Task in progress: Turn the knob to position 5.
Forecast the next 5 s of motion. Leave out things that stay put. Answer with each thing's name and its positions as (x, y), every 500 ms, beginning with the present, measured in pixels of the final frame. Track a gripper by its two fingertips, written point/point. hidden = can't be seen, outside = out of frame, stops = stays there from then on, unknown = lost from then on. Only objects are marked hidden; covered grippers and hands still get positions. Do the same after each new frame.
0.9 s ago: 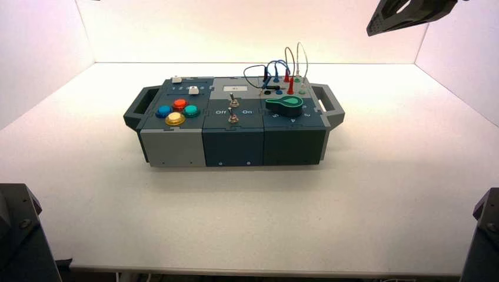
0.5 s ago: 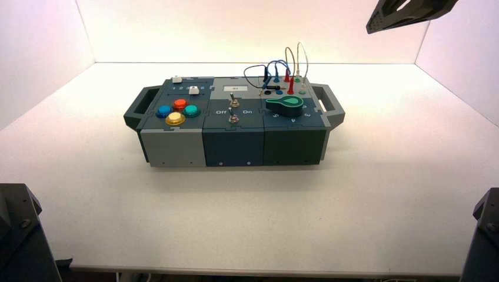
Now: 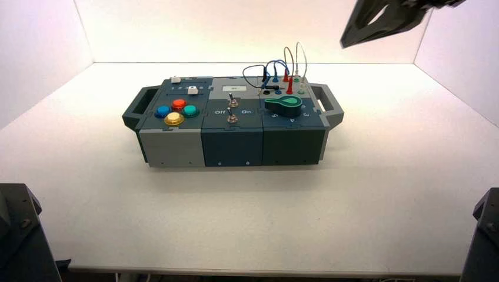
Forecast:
robot's right gripper: (350, 47)/(350, 47) (297, 67)/(297, 67) (268, 89)/(268, 89) (261, 97)/(261, 97) (259, 95)/(259, 95) (259, 94)/(259, 94) (261, 102)/(261, 102) (263, 104)/(263, 104) stops

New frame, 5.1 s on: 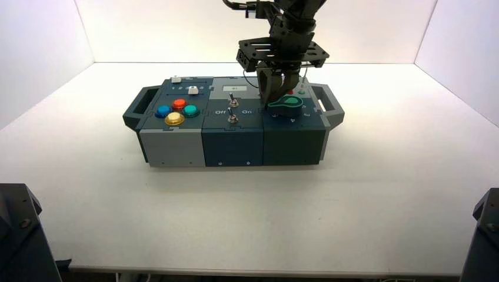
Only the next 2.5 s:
robot's right gripper: (264, 107)/(264, 107) (264, 107)/(264, 107) (264, 107)/(264, 107) (264, 107)/(264, 107) (250, 95)/(251, 95) (245, 44)/(245, 44)

